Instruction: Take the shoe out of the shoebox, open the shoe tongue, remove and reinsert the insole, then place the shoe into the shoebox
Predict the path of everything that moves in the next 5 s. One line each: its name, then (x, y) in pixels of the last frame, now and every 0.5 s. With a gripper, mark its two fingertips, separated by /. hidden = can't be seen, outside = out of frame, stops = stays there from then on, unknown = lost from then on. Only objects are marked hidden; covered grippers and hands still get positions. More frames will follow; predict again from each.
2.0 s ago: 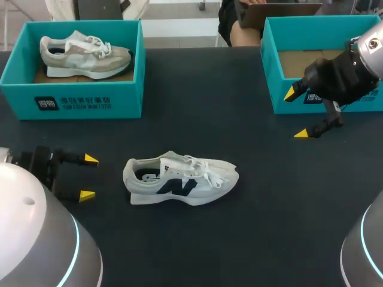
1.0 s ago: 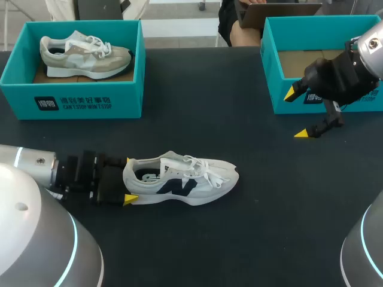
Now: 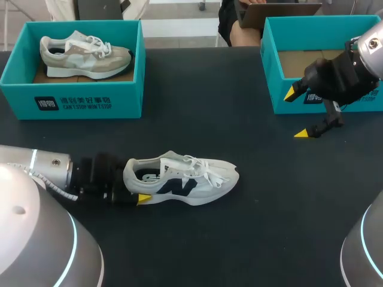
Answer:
robot's right gripper: (297, 138)/(287, 106) (297, 138)/(287, 106) (255, 122)/(262, 95) (234, 119)/(253, 96) (217, 114)/(245, 105) (196, 127)/(228, 122) (191, 135)/(224, 136) (161, 150)/(196, 151) (154, 155)/(190, 155) (156, 171)/(190, 169) (157, 168)/(190, 164)

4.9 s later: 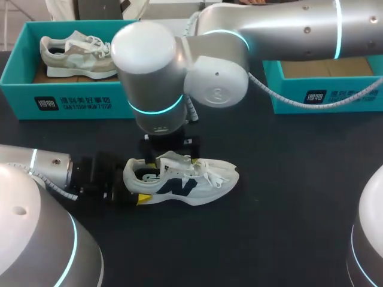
robot's right gripper: (157, 168)/(190, 164) (155, 172)/(187, 165) (162, 178)/(192, 168) (173, 170)/(202, 160) (182, 167)/(192, 164) (201, 161)/(202, 161) (212, 157)/(213, 156) (217, 168)/(219, 167) (207, 159)/(230, 150) (168, 131)/(200, 116) (137, 136)/(151, 122)

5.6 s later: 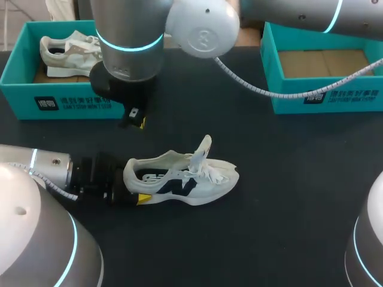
black insole: (181, 181) (181, 181) (181, 181) (181, 181) (181, 180) (181, 180) (180, 178) (175, 173) (170, 167) (165, 164) (162, 164)
robot's right gripper: (138, 129)/(138, 129) (147, 149)/(147, 149) (159, 167)/(159, 167) (160, 175)/(160, 175) (161, 182)/(164, 169) (161, 187)/(163, 181) (165, 185)/(165, 185) (174, 167)/(174, 167) (161, 153)/(161, 153) (150, 152)/(150, 152) (141, 155)/(147, 143)

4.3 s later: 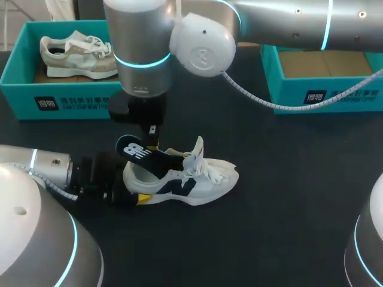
black insole: (167, 164) (162, 164) (162, 164) (162, 164) (162, 164) (158, 161) (151, 153) (143, 137) (141, 113) (156, 102) (172, 104)
robot's right gripper: (154, 151)/(154, 151) (146, 155)/(148, 149) (144, 154)/(151, 141) (142, 157)/(146, 149) (138, 164)/(139, 160) (137, 163)/(137, 162) (118, 137)/(118, 137) (116, 127)/(116, 127) (117, 92)/(117, 92) (141, 76)/(141, 76) (158, 79)/(159, 79)

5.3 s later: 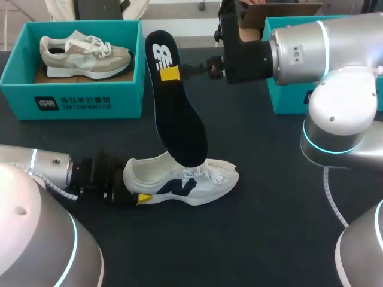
black insole: (177, 105) (184, 99) (204, 100) (213, 107) (213, 112) (213, 116) stops
robot's left gripper: (150, 175)/(151, 198) (150, 175)/(151, 198) (150, 175)/(151, 198) (150, 175)/(151, 198) (150, 175)/(151, 198) (150, 175)/(151, 199) (141, 170)/(142, 195) (130, 164)/(130, 190) (131, 164)/(130, 190) (127, 154)/(126, 178) (127, 143)/(128, 170)
robot's right gripper: (161, 79)/(161, 78) (169, 67)/(169, 67) (192, 63)/(192, 63) (197, 71)/(197, 72) (198, 77)/(198, 78) stops

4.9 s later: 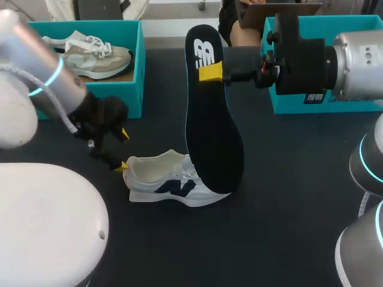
white sneaker with black logo: (180, 179) (180, 179) (180, 179) (180, 179) (180, 179) (179, 178) (174, 170) (174, 167) (168, 162) (167, 156) (174, 154)
robot's left gripper: (125, 144)/(125, 170) (136, 147)/(136, 176) (140, 146)/(140, 175) (153, 140)/(156, 168) (173, 148)/(176, 166) (179, 165)/(179, 171) (174, 162)/(174, 163) (176, 163)/(176, 163) (170, 158)/(169, 159) (170, 153)/(169, 153) (177, 154)/(175, 154)

